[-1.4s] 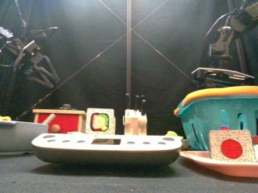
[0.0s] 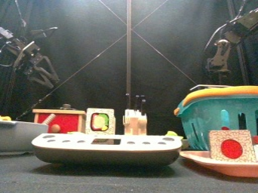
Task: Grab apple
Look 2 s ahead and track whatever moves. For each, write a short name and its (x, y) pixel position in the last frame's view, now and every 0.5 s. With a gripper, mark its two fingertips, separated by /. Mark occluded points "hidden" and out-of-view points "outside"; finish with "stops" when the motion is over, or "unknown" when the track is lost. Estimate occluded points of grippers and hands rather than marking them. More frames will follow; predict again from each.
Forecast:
red apple: (225, 136) (226, 137) (225, 137) (224, 135) (221, 128)
right gripper: (207, 134)/(239, 135) (210, 139)/(239, 140) (213, 138)/(236, 140) (212, 136)/(234, 137) (209, 130)/(231, 131)

